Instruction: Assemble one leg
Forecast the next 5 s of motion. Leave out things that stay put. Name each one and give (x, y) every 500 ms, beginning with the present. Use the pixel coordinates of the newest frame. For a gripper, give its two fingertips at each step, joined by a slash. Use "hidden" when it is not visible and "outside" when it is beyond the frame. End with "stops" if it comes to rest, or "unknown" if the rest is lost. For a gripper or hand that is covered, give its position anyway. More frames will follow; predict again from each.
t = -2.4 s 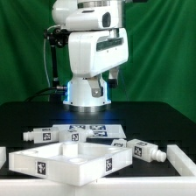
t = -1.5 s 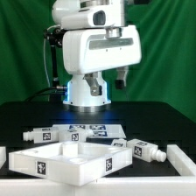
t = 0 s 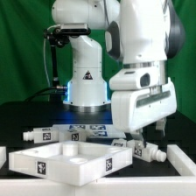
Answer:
white table leg with threaded end: (146, 151) (146, 151) (147, 150) (148, 143) (149, 129) (148, 122) (146, 131) stops
gripper: (144, 150)/(159, 141) (140, 155)/(155, 145) (142, 154)/(151, 148) (146, 146)/(153, 142) (148, 121)/(155, 119) (146, 123)/(153, 120) (145, 133)/(152, 131) (142, 134)/(154, 130) (124, 115)/(146, 110) (122, 116)/(145, 111) (122, 113)/(149, 110)

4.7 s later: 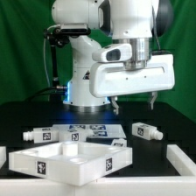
white table leg with threaded end: (118, 147) (118, 147) (118, 147) (118, 147) (118, 147) (119, 147) (122, 145) (119, 135) (117, 130) (122, 135) (122, 136)
gripper: (121, 114)/(146, 111) (122, 113)/(149, 111) (116, 117)/(145, 115) (112, 126)/(141, 123) (108, 145)/(137, 144) (111, 150)/(139, 149) (118, 149)/(133, 149) (113, 131)/(126, 130) (112, 129)/(125, 128) (116, 136)/(128, 134) (115, 136)/(127, 135)

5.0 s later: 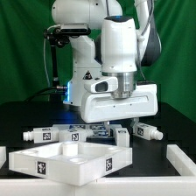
white square tabletop: (71, 160) (71, 160) (71, 160) (71, 160) (71, 160) (71, 160) (71, 160) (71, 160) (71, 160) (73, 159) (87, 158)
gripper: (115, 136)/(127, 135) (100, 119)/(125, 116) (94, 117)/(121, 114) (71, 112)/(100, 111) (67, 113)/(96, 112) (51, 111)/(78, 110) (51, 111)/(77, 111) (35, 145)/(61, 148) (32, 151)/(58, 154) (40, 152)/(50, 153) (53, 152)/(55, 152)

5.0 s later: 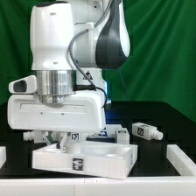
white square tabletop: (87, 158) (100, 159) (121, 160) (137, 162) (139, 163) (141, 164) stops
gripper: (53, 152)/(55, 152) (69, 156)/(71, 156) (82, 157)/(85, 157) (91, 160)/(94, 160) (94, 163)/(96, 162) (92, 164)/(99, 164) (84, 155)/(113, 154) (90, 137)/(122, 135) (118, 132)/(148, 130) (126, 127)/(155, 125) (118, 129)/(147, 128)

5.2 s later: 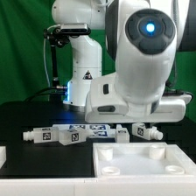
white table leg with threaded end: (122, 136) (122, 136) (122, 136) (122, 136) (123, 136) (127, 128) (135, 120) (143, 115) (150, 120) (157, 124) (163, 131)
gripper: (116, 129)/(145, 128) (118, 129)/(146, 128) (114, 132)/(142, 132) (114, 139)/(141, 139) (111, 140)/(138, 140) (119, 138)/(131, 138) (130, 113)/(144, 113) (137, 107)/(152, 106) (139, 110)/(155, 109) (152, 113)/(168, 112) (159, 121)/(175, 121)

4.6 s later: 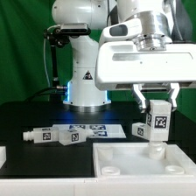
white table leg with threaded end: (158, 125) (165, 132) (171, 140) (177, 147) (176, 151) (176, 151) (176, 151) (175, 151) (175, 152) (175, 152) (176, 153)
gripper: (150, 111)/(167, 111) (159, 124)/(175, 124) (167, 129)/(183, 128) (170, 134)/(185, 133) (169, 138)/(185, 137) (162, 140)/(190, 138) (165, 140)/outside (155, 141)/(192, 138) (166, 140)/(183, 139) (170, 139)/(183, 142) (171, 137)/(188, 145)

